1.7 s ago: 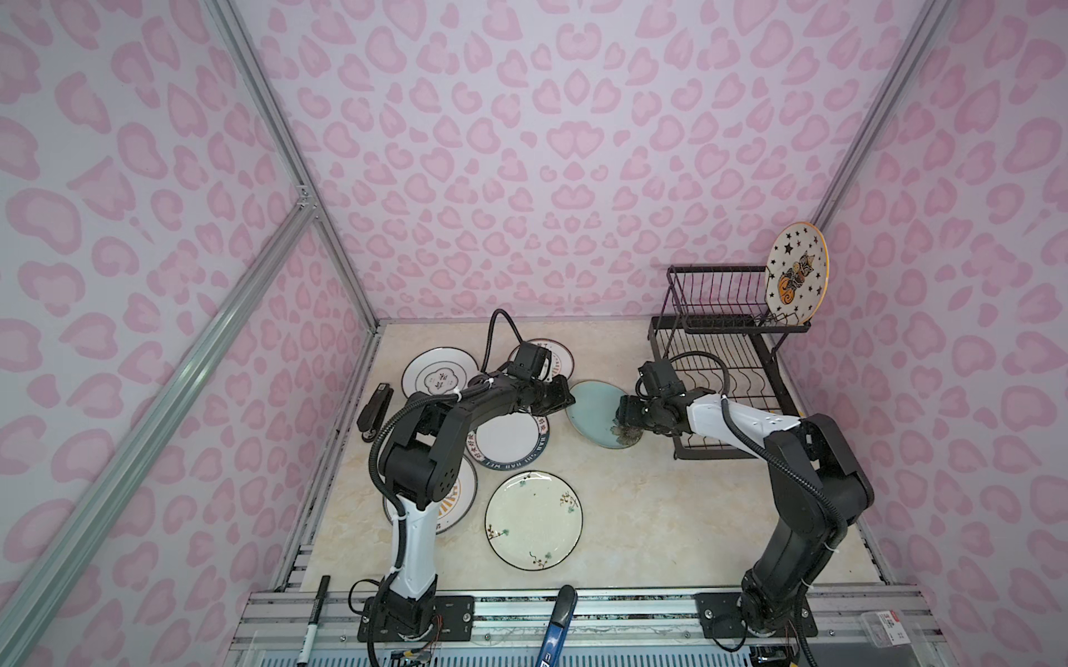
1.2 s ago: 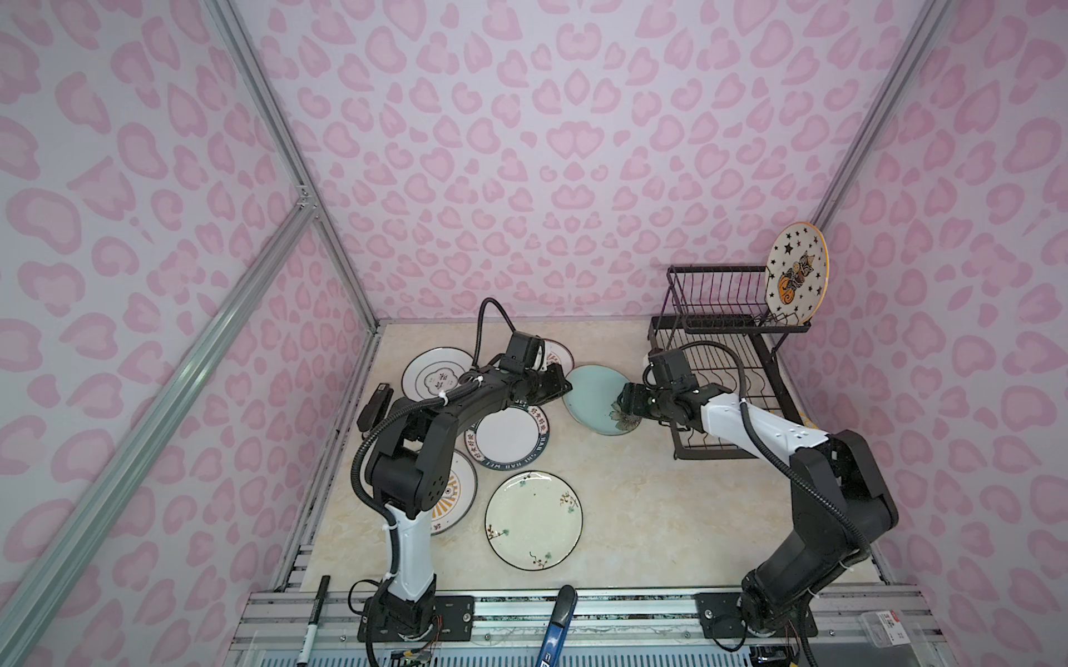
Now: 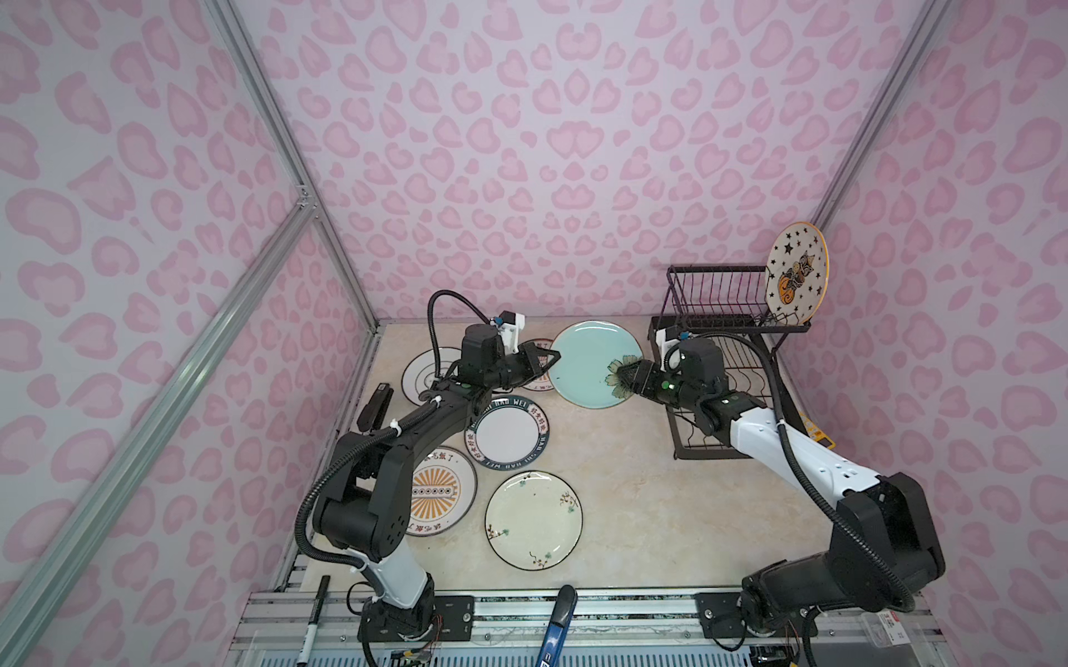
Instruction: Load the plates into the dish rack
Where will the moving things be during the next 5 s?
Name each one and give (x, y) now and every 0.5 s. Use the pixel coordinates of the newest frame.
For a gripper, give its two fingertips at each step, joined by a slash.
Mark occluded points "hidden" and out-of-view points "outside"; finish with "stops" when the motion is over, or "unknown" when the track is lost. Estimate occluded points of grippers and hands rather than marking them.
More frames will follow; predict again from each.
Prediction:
light teal flower plate: (596, 364) (597, 359) (602, 356) (616, 354) (662, 306) (723, 257) (773, 263) (779, 256) (784, 257) (785, 263) (784, 271)
robot's left gripper: (559, 356)/(560, 355) (560, 351)/(561, 351) (560, 353)/(566, 349) (555, 356)/(567, 350) (547, 359)/(561, 354) (542, 363)/(557, 359) stops
robot's right gripper: (618, 371)/(632, 377) (619, 362)/(621, 363) (625, 358)/(627, 359) (639, 354)/(641, 355) (666, 311)/(669, 311) (745, 258)/(749, 258) (793, 260)/(797, 260) (803, 251)/(808, 250) (802, 248)/(807, 247) (805, 254)/(810, 254) (799, 267)/(803, 267)

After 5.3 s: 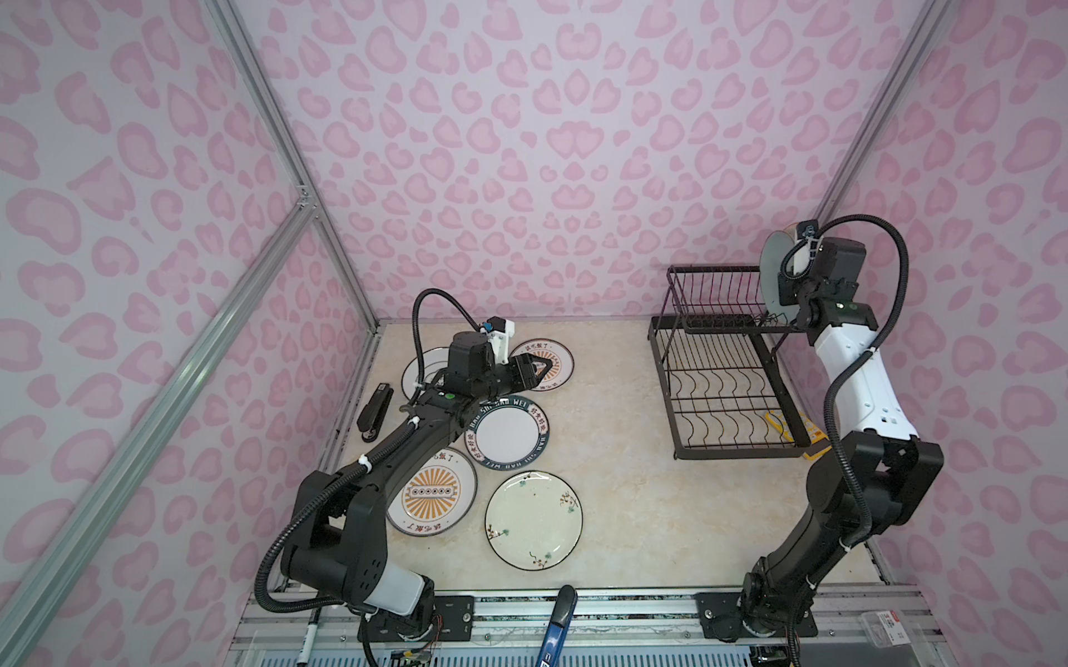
robot's left gripper: (537, 367)/(551, 363) (537, 367)/(551, 363) (538, 367)/(552, 363) (538, 366)/(551, 362) (538, 366)/(551, 362) (537, 366)/(551, 362) (537, 366)/(551, 362) (534, 356)/(549, 354) (515, 339)/(533, 339) (468, 376)/(491, 371) (460, 451)/(481, 440)
robot's right gripper: (801, 270)/(806, 270) (802, 271)/(807, 270) (799, 273)/(803, 272) (798, 274)/(804, 273) (800, 268)/(813, 267) (805, 266)/(821, 265) (813, 265)/(834, 266) (790, 270)/(819, 271) (748, 283)/(779, 281) (651, 335)/(672, 331) (576, 396)/(592, 390)

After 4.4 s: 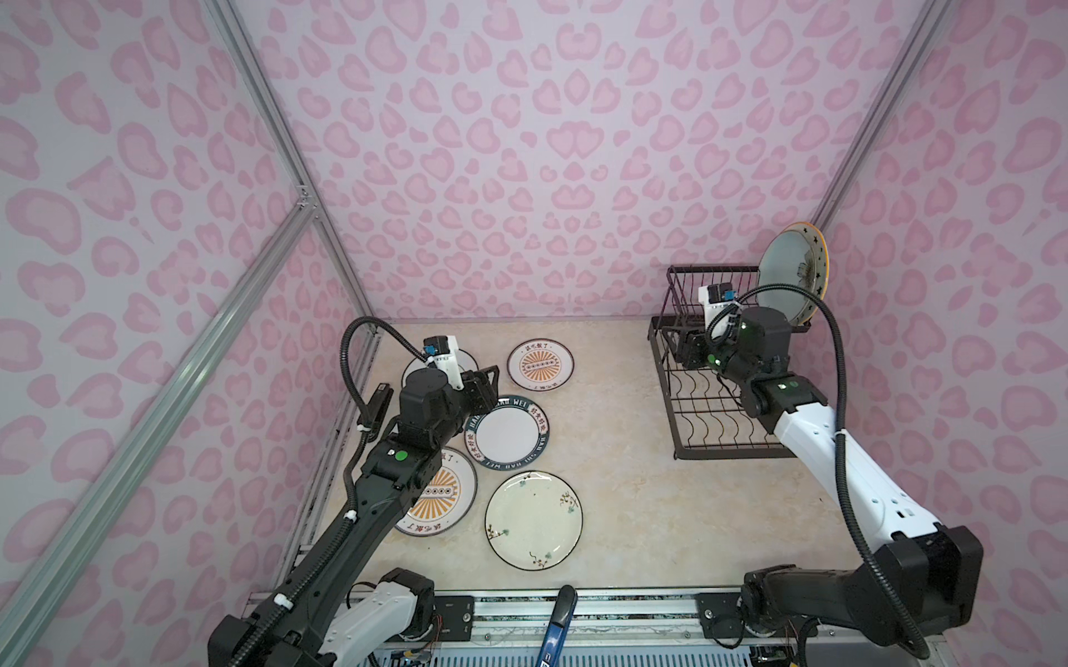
cream plate with floral sprigs: (534, 519) (534, 519) (534, 519) (534, 519) (534, 519) (536, 518) (542, 515) (559, 494) (576, 472) (588, 452) (594, 433)
robot's left gripper: (474, 372)/(496, 368) (461, 438)/(483, 428) (460, 523)/(481, 509) (476, 543)/(497, 530) (488, 537)/(503, 528) (492, 537)/(507, 529) (497, 533)/(512, 525) (507, 499)/(525, 492) (526, 455)/(542, 450) (540, 440)/(554, 435) (544, 443)/(557, 438)
robot's right gripper: (664, 329)/(686, 325) (583, 387)/(599, 381) (560, 455)/(575, 449) (566, 493)/(580, 487) (567, 496)/(576, 493) (567, 500)/(572, 499) (576, 493)/(576, 493) (599, 477)/(600, 477) (621, 463)/(622, 463) (625, 438)/(625, 438) (632, 420)/(632, 420)

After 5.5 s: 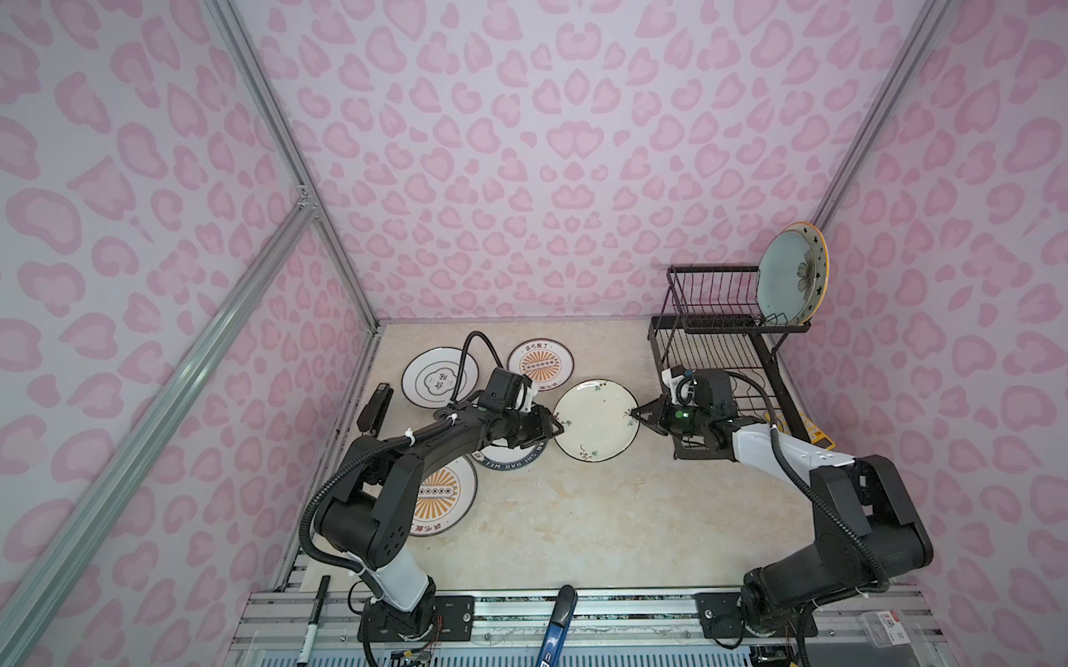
cream plate with floral sprigs: (596, 420) (592, 409) (589, 402) (590, 394) (598, 388) (600, 385) (601, 382) (609, 369) (650, 326) (725, 276) (796, 267)
robot's left gripper: (549, 435)/(562, 430) (553, 425)/(564, 421) (559, 409)/(565, 407) (561, 403)/(565, 401) (569, 392)/(571, 391) (567, 391)/(570, 389) (566, 395)/(576, 390) (557, 386)/(570, 383) (556, 385)/(568, 383) (553, 382)/(565, 381) (548, 372)/(562, 372)
robot's right gripper: (632, 413)/(633, 413) (629, 404)/(629, 404) (626, 400)/(627, 400) (626, 394)/(627, 395) (620, 389)/(624, 393) (620, 384)/(621, 385) (622, 385)/(623, 386) (637, 372)/(638, 372) (667, 328)/(668, 329) (761, 268)/(764, 269) (823, 267)/(827, 267)

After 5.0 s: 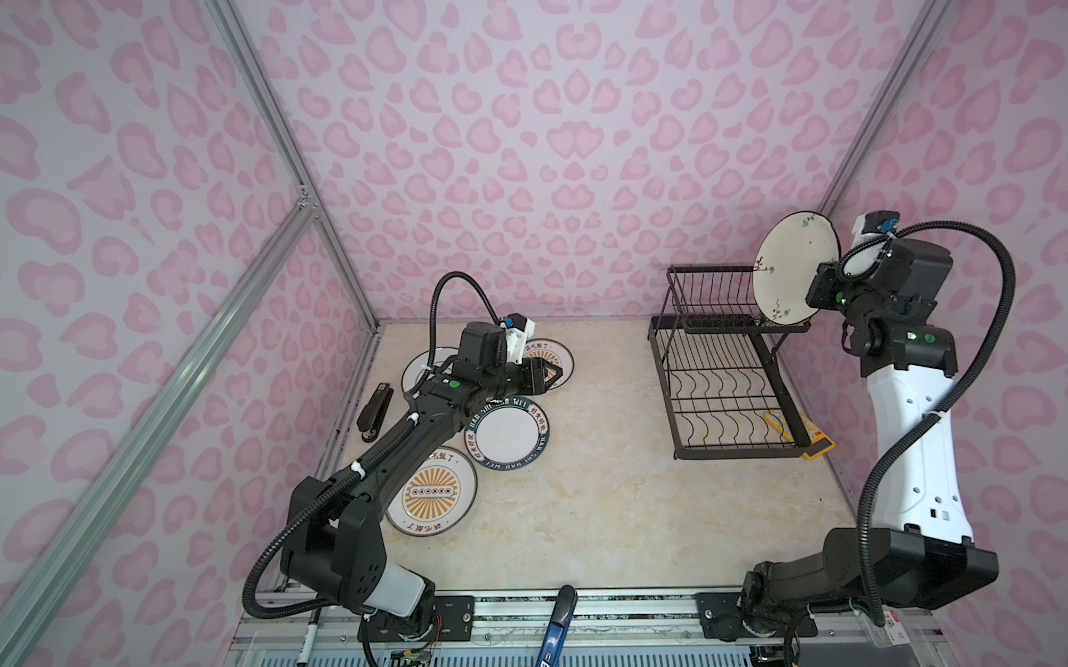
cream plate with floral sprigs: (796, 267) (796, 267) (785, 257) (779, 256) (781, 263) (776, 272) stops
robot's left gripper: (548, 372)/(562, 372) (548, 372)/(562, 372) (547, 378)/(560, 377) (547, 381)/(560, 380) (550, 379)/(562, 377) (551, 380)/(563, 378) (551, 380)/(564, 378) (551, 380)/(563, 378) (550, 380)/(563, 378) (541, 376)/(554, 375) (517, 387)/(532, 384)
robot's right gripper: (823, 267)/(827, 267) (821, 263)/(825, 263) (811, 254)/(815, 254) (801, 246)/(805, 246) (801, 255)/(805, 255) (795, 264)/(799, 264) (790, 270)/(794, 269) (787, 267)/(804, 266) (793, 259)/(817, 258) (799, 239)/(833, 240) (701, 307)/(726, 309)

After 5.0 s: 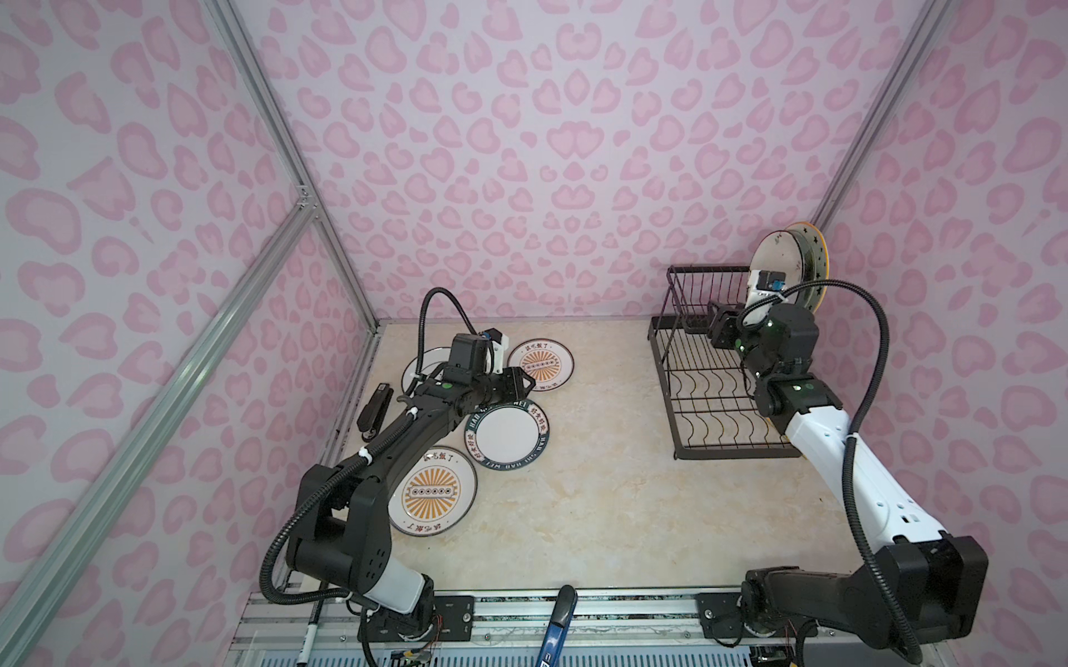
white plate with dark green rim: (506, 432) (506, 432) (506, 432) (506, 432) (506, 432) (525, 430) (545, 429) stops
robot's left gripper: (519, 385)/(534, 382) (472, 415)/(487, 408) (455, 430)/(468, 422) (458, 431)/(470, 424) (462, 432)/(473, 425) (475, 431)/(485, 425) (505, 429)/(515, 422) (510, 426)/(522, 419) (506, 425)/(518, 418) (510, 427)/(522, 420) (514, 428)/(525, 421)
robot's right gripper: (708, 303)/(733, 305) (630, 341)/(650, 339) (589, 381)/(605, 380) (585, 385)/(600, 384) (581, 387)/(596, 386) (577, 390)/(595, 389) (577, 393)/(597, 393) (587, 408)/(608, 410) (582, 422)/(598, 425) (578, 421)/(589, 426) (577, 423)/(582, 427)

